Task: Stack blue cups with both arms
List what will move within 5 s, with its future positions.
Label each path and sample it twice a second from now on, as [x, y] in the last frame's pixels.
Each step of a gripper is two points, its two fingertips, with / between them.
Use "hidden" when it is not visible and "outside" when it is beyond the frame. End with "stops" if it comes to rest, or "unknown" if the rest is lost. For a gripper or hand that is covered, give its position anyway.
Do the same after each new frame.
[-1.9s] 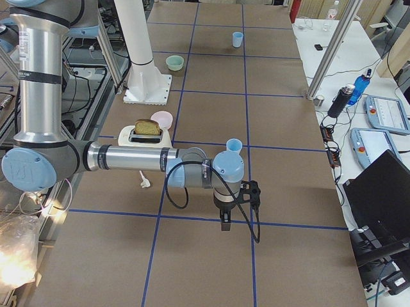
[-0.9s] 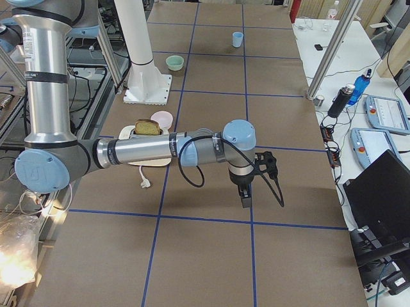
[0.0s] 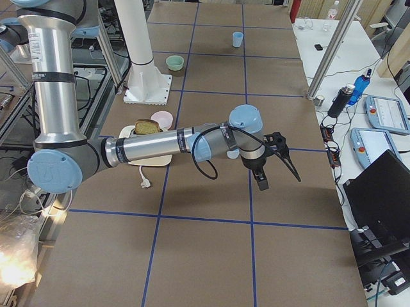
light blue cup: [238, 40] [238, 40] [238, 40] [238, 39] [238, 39] [237, 41] [235, 60] [231, 76] [225, 84] [223, 86] [223, 86]
robot's left gripper: outside [246, 15]/[244, 21] [246, 23]/[243, 29] [243, 29]/[240, 34] [241, 33]/[239, 36] [241, 33]/[240, 33] [243, 41]/[243, 41] [233, 71]/[233, 71] [227, 78]/[227, 78] [225, 80]/[225, 80] [226, 76]/[225, 80]

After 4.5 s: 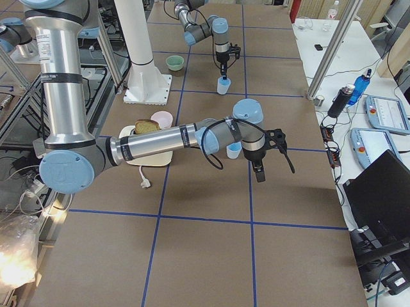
light blue cup: [234, 148] [234, 148] [234, 148] [234, 148] [234, 148] [234, 148] [234, 148] [234, 148] [234, 147] [234, 145] [239, 123]
robot's left gripper: [225, 80]/[225, 80] [226, 77]/[225, 81] [238, 53]/[236, 61] [254, 13]/[250, 20] outside outside outside stops
robot's right gripper: [256, 161]/[261, 180] [255, 161]/[260, 180] [254, 157]/[259, 176] [247, 144]/[252, 163] [242, 140]/[247, 159] [238, 144]/[244, 161] [235, 142]/[241, 157] [238, 145]/[244, 158] [238, 149]/[242, 159] [237, 150]/[237, 152] [240, 133]/[240, 133]

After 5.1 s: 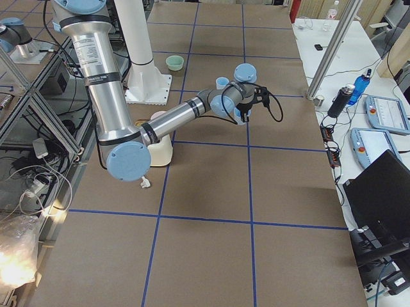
light blue cup: [241, 115] [232, 97] [224, 79] [221, 73] [221, 75] [222, 78] [223, 82] hidden hidden hidden hidden
robot's right gripper: [242, 121]/[242, 122] [236, 83]/[236, 83] [222, 71]/[221, 71] [219, 76]/[219, 76] [220, 76]/[220, 77] [222, 80]/[222, 80] [223, 82]/[223, 83] [227, 75]/[225, 82] [253, 85]/[254, 97] [264, 128]/[270, 143] [241, 182]/[246, 201]

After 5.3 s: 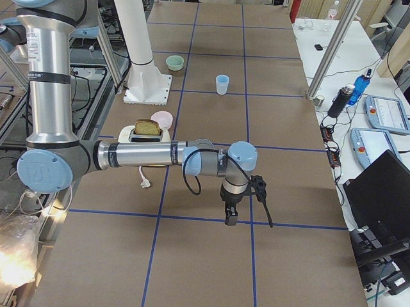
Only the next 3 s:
robot's right gripper: [226, 200]/[229, 221] [220, 206]/[222, 228] stops

